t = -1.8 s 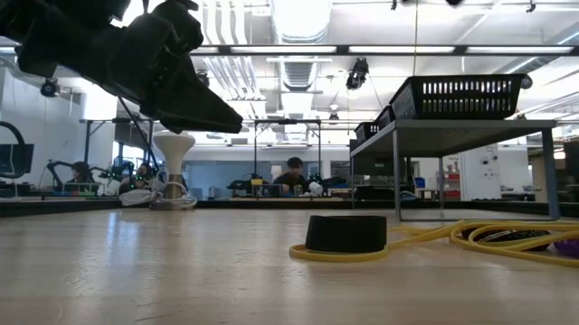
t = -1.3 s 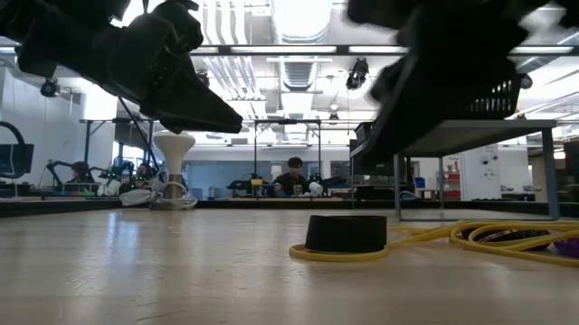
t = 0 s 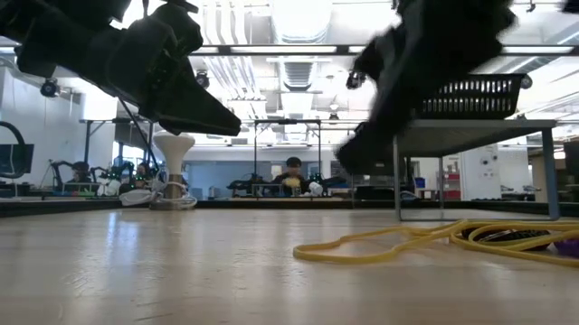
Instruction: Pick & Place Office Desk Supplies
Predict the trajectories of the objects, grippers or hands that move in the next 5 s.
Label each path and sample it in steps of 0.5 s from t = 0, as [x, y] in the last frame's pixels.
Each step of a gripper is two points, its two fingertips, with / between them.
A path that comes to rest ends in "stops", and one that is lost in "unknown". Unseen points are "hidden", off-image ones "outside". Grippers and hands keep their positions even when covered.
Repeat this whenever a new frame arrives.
wide black hair band: [363, 154] [416, 86] hidden hidden hidden hidden hidden hidden hidden hidden hidden
robot's right gripper: [378, 119]/[377, 119] [424, 19]/[424, 19] [461, 75]/[461, 75] [452, 68]/[457, 68] [426, 30]/[427, 37] outside outside outside [375, 6]/[375, 7] [412, 110]/[412, 111] [426, 116]/[432, 119]

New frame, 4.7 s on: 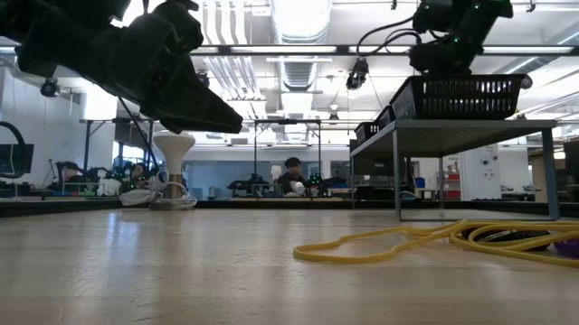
yellow rubber band: [375, 245] [375, 245] [375, 245] [375, 245] [375, 245] [375, 245] [374, 227] [377, 111] [408, 46] [430, 70] hidden
robot's left gripper: [241, 128]/[241, 121] [240, 128]/[240, 122] [241, 128]/[241, 122] [255, 118]/[256, 110] [293, 158]/[297, 157] [287, 170]/[290, 171] [287, 170]/[290, 171] [286, 171]/[289, 172] [285, 172]/[288, 174] stops
robot's right gripper: [422, 116]/[424, 116] [417, 100]/[424, 104] [402, 13]/[403, 19] [455, 107]/[450, 107] [400, 177]/[389, 178] [388, 206]/[372, 205] [391, 236]/[389, 236] [366, 51]/[366, 51] [406, 5]/[406, 5] [429, 44]/[429, 44] [425, 43]/[431, 45]

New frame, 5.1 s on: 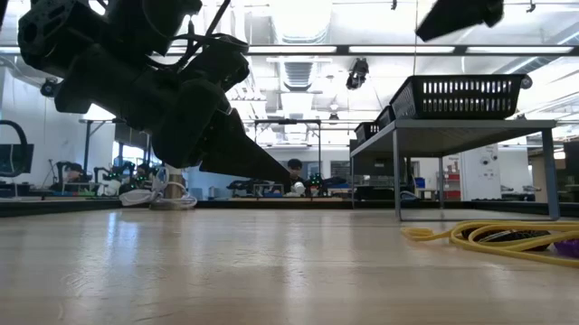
robot's right gripper: [418, 35]/[423, 40] [474, 70]/[461, 81] outside outside outside outside [407, 2]/[407, 2] [426, 92]/[427, 92] [414, 53]/[416, 59] [501, 69]/[495, 75] outside

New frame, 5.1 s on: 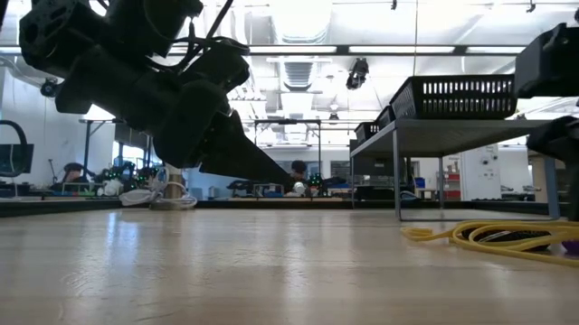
purple spiral hair tie: [575, 246] hidden [477, 2] [415, 33] hidden hidden hidden hidden hidden hidden hidden
yellow rubber band: [461, 233] [461, 233] [461, 233] [461, 233] [461, 233] [461, 233] [461, 233] [461, 233] [461, 233] [459, 232] [447, 231]
robot's right gripper: outside outside [478, 16]/[476, 17] [399, 24]/[399, 25] [416, 102]/[416, 102] [420, 119]/[421, 119] [408, 98]/[414, 98] [398, 34]/[397, 40] [461, 146]/[451, 149] [430, 235]/[421, 229] [441, 242]/[440, 241]

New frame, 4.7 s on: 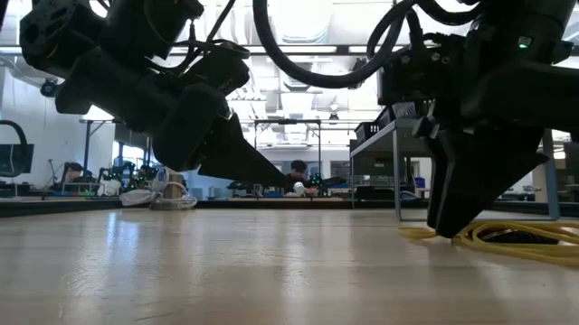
yellow rubber band: [458, 232] [431, 192] [385, 34] [414, 41] [443, 77] hidden hidden hidden hidden hidden hidden
robot's right gripper: [441, 232]/[434, 226] [399, 199]/[399, 199] outside [405, 46]/[405, 46] [446, 77]/[445, 77] [434, 68]/[432, 71] [471, 64]/[458, 71] [566, 230]/[540, 223] [538, 248]/[531, 246] [478, 42]/[478, 42] [506, 67]/[501, 70]

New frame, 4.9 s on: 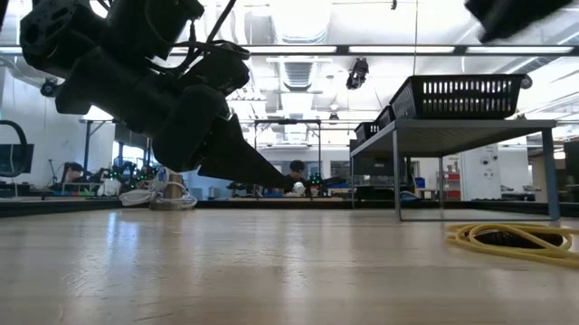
yellow rubber band: [530, 246] [530, 246] [521, 205] [464, 95] [398, 30] [411, 55] [442, 74] hidden hidden hidden hidden
robot's right gripper: [484, 42]/[483, 42] outside/[567, 210] outside outside outside [424, 23]/[424, 23] [453, 58]/[453, 58] [464, 48]/[466, 50] [452, 50]/[455, 51] outside [510, 195]/[496, 201]

